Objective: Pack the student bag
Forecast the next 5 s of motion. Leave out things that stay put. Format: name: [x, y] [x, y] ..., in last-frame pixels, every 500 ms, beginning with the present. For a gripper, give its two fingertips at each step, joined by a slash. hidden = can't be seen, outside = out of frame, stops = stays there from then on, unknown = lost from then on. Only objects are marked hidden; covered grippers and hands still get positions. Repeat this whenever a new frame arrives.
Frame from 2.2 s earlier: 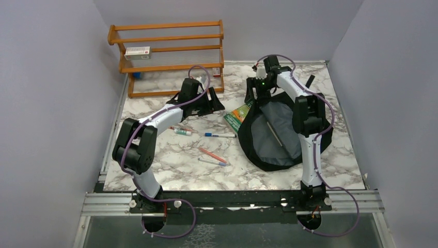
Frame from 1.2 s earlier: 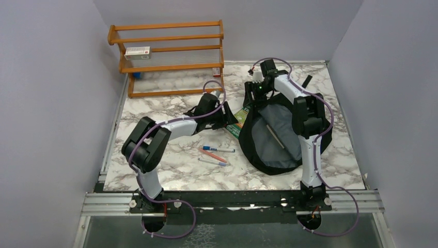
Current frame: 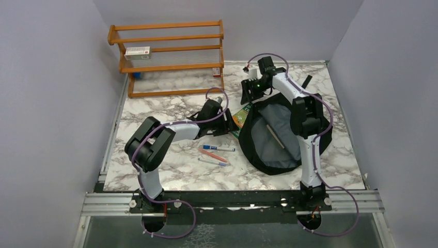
black backpack: [284, 134] [286, 134] [289, 136] [290, 137] stops
green paperback book: [248, 121] [249, 121] [250, 122] [250, 122] [251, 123] [251, 123] [230, 119] [216, 117] [216, 116] [219, 117] [221, 117]
robot's left gripper: [228, 132]/[238, 129] [230, 129]/[240, 126] [230, 129]/[240, 126] [230, 129]/[241, 126] [232, 128]/[242, 125] [231, 127]/[240, 124] [207, 118]/[216, 113] [202, 103]/[212, 99] [191, 108]/[203, 103] [201, 124]/[212, 120] [207, 117]/[217, 113]
robot's right gripper: [240, 104]/[247, 102] [239, 107]/[249, 104] [245, 108]/[259, 103] [250, 107]/[266, 103] [249, 110]/[264, 108] [247, 108]/[259, 107] [230, 108]/[241, 106] [226, 121]/[238, 119] [225, 116]/[237, 113] [223, 117]/[233, 114] [226, 129]/[235, 127]

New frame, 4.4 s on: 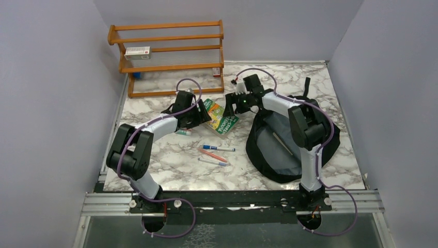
green paperback book: [219, 116] [221, 117] [222, 117] [222, 117] [222, 117] [221, 118] [221, 118] [226, 110] [232, 112] [237, 123] [242, 132]
robot's left gripper: [199, 123]/[210, 119] [206, 119]/[217, 115] [205, 118]/[216, 114] [206, 121]/[213, 118] [210, 120]/[211, 120] [210, 120]/[210, 120] [210, 120]/[210, 120] [198, 114]/[211, 110] [196, 92]/[210, 100] [215, 99]/[221, 114] [227, 114]/[228, 130]
robot's right gripper: [223, 117]/[234, 113] [226, 127]/[235, 125] [228, 129]/[239, 127] [229, 126]/[241, 126] [228, 124]/[240, 124] [223, 118]/[233, 123] [223, 120]/[226, 123] [225, 113]/[229, 113] [240, 117]/[243, 115] [247, 133]/[248, 129] [248, 137]/[248, 132]

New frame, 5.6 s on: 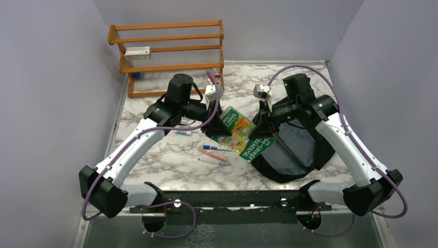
black backpack: [292, 140] [292, 140] [292, 140] [292, 140] [292, 139] [280, 131] [277, 130] stops
green paperback book: [243, 134] [243, 134] [230, 117] [192, 105] [189, 102] [189, 101] [186, 101] [187, 102] [190, 101] [200, 96] [217, 100]
robot's left gripper: [233, 128]/[233, 134] [235, 130]/[235, 133] [224, 114]/[226, 117] [190, 104]/[194, 104] [187, 102]/[191, 102] [186, 101]/[190, 101] [184, 100]/[187, 100] [185, 101]/[189, 101] [187, 100]/[191, 100] [193, 97]/[196, 96] [221, 105]/[224, 104]
robot's right gripper: [249, 137]/[248, 132] [249, 137]/[250, 130] [262, 127]/[275, 115] [253, 140]/[266, 137] [244, 138]/[247, 137] [234, 114]/[234, 114] [241, 108]/[253, 105] [261, 129]/[277, 124] [270, 128]/[273, 127] [274, 123]/[274, 123] [275, 119]/[275, 119]

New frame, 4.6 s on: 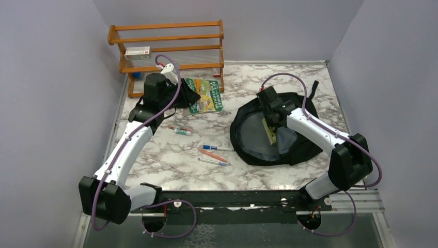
green paperback book: [203, 95] [221, 101] [239, 106] [257, 112] [268, 120] [271, 123] stops
robot's left gripper: [197, 96]/[200, 96] [228, 106]/[231, 106] [239, 114]/[242, 112] [255, 111]/[257, 109] [270, 120]/[272, 118] [274, 116]/[276, 115] [274, 116]/[276, 114] [272, 119]/[278, 114] [268, 122]/[277, 118] [261, 125]/[271, 122] [248, 120]/[260, 120]
robot's right gripper: [274, 122]/[274, 122] [275, 117]/[276, 117] [277, 112]/[277, 112] [275, 111]/[275, 111] [271, 110]/[271, 110] [271, 112]/[271, 112] [271, 113]/[272, 113] [273, 113]/[273, 113] [274, 113]/[275, 113] [275, 113]/[275, 113] [273, 116]/[273, 116]

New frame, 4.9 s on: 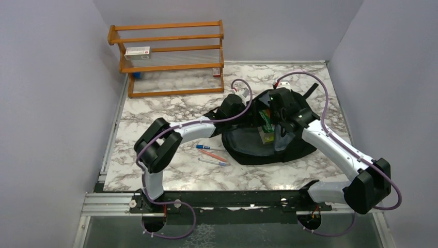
robot's left gripper: [253, 123]/[265, 122] [223, 108]/[237, 108] [215, 121]/[227, 121] [220, 126]/[226, 126] [225, 128]/[225, 128] stops
robot's right gripper: [275, 115]/[275, 115] [265, 122]/[266, 122] [263, 124]/[264, 123] [262, 124]/[264, 123] [259, 123]/[263, 123] [264, 116]/[279, 115] [276, 116]/[292, 120] [270, 119]/[282, 122] [263, 119]/[271, 121] [249, 125]/[255, 125] [260, 116]/[271, 116]

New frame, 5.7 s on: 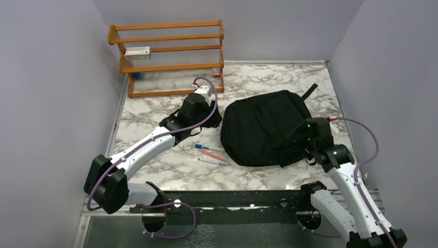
robot's left gripper: [213, 117]/[222, 119] [238, 125]/[246, 130] [257, 137]/[263, 144] [268, 146]/[275, 153] [274, 149]/[280, 156] [276, 152]/[280, 158] [279, 153]/[281, 157] [279, 154]/[279, 154] [270, 154]/[270, 154] [263, 151]/[263, 151] [262, 146]/[269, 153]
robot's right gripper: [288, 134]/[301, 148] [285, 150]/[294, 163] [284, 150]/[287, 155] [284, 151]/[285, 152] [283, 151]/[283, 152] [282, 151]/[283, 152] [282, 151]/[283, 152] [282, 151]/[283, 153] [287, 150]/[288, 152] stops

